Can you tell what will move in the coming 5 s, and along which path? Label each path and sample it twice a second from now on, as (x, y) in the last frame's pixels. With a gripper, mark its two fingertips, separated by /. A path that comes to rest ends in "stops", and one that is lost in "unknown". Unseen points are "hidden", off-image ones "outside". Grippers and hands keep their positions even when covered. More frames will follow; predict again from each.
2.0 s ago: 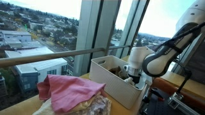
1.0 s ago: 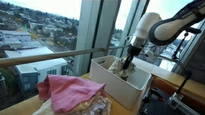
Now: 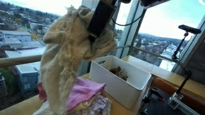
cream knit cloth: (70, 54) (65, 81) (72, 93) (73, 98) stops
brown plush moose: (118, 74) (118, 74) (118, 74) (118, 74) (118, 74) (118, 74) (118, 74) (117, 71) (117, 68) (112, 60) (107, 52)
gripper: (92, 43)/(90, 44) (82, 70)/(79, 74) (89, 72)/(85, 81) (110, 52)/(107, 58) (124, 57)/(122, 61) (127, 72)/(124, 77) (127, 80)/(125, 85) (125, 83)/(124, 84) (123, 72)/(123, 73) (122, 49)/(122, 50) (123, 53)/(123, 55)

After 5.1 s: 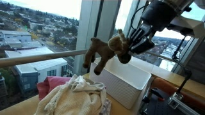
brown plush moose: (106, 51) (113, 62) (120, 73) (121, 82) (120, 88) (118, 95) (120, 100) (121, 103) stops
gripper: (123, 55)/(124, 57) (130, 66)/(130, 68) (137, 78)/(137, 80) (137, 86)/(138, 89) (133, 94)/(133, 96) (127, 92)/(128, 100) (127, 84)/(130, 99) (126, 83)/(129, 98) (129, 88)/(132, 103) (128, 92)/(132, 108) (130, 99)/outside

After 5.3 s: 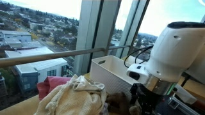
brown plush moose: (121, 103) (121, 103) (121, 103) (121, 103) (121, 103) (120, 101) (120, 93) (117, 61) (122, 45) (123, 65) (123, 73)
gripper: (132, 104)/outside (136, 99)/outside (134, 100)/outside (129, 97)/(140, 114) (129, 105)/outside (130, 106)/(131, 109) (123, 90)/(123, 91) (118, 43)/(118, 44) (125, 25)/(125, 25) (128, 39)/(129, 42) (122, 53)/(127, 64)

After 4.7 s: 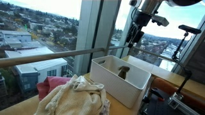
cream knit cloth: (73, 98) (73, 98) (73, 98) (73, 99) (75, 102) (86, 99) (93, 95) (96, 82) (100, 57) (108, 20) (115, 5)
pink cloth: (69, 92) (69, 92) (69, 92) (68, 92) (68, 90) (79, 86) (84, 85) (86, 78) (88, 63) (93, 32) (107, 8)
purple checked garment: (93, 107) (93, 107) (93, 107) (93, 107) (91, 108) (88, 104) (94, 100) (99, 92) (104, 77) (108, 49) (122, 23)
dark navy garment: hidden hidden hidden hidden hidden (64, 113) (70, 110) (74, 109) (76, 108) stops
gripper: (127, 42)/(129, 47) (119, 60)/(126, 74) (103, 66)/(110, 84) (86, 72)/(89, 91) (95, 99)/outside (104, 102)/(105, 114) (110, 98)/(110, 101) (113, 84)/(113, 85) (112, 57)/(112, 57) (119, 15)/(119, 15) outside

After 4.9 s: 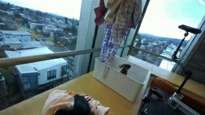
cream knit cloth: (115, 5) hidden (134, 1) (129, 5) (128, 18) (131, 38) (132, 50) (131, 56) (125, 63) (124, 66) (124, 66)
pink cloth: (103, 11) (116, 1) (121, 4) (115, 11) (114, 31) (118, 51) (122, 61) (126, 65) (128, 70) (129, 72) (129, 72)
purple checked garment: (119, 27) (131, 12) (138, 17) (131, 24) (130, 42) (133, 56) (138, 67) (139, 72) (137, 75) stops
gripper: outside outside outside outside (134, 14)/(134, 14) (138, 37)/(138, 37) (139, 48)/(140, 48) (139, 49)/(140, 50) (141, 42)/(143, 43) (135, 40)/(138, 42) (116, 51)/(120, 58)

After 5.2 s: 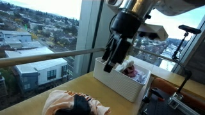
peach printed shirt: (74, 105) (74, 105) (71, 105) (73, 104) (77, 102) (81, 86) (87, 66) (98, 42) (114, 16) (123, 17) (127, 23)
dark navy garment: (77, 108) (77, 108) (74, 110) (78, 110) (86, 108) (90, 96) (93, 80) (105, 59) (122, 34) (131, 29) (135, 30)
gripper: (105, 60)/(107, 70) (94, 89)/(93, 104) outside (91, 112)/outside (95, 111)/outside (98, 100)/(98, 103) (100, 55)/(99, 56) (116, 19)/(115, 19) outside outside (139, 9)/(139, 9)

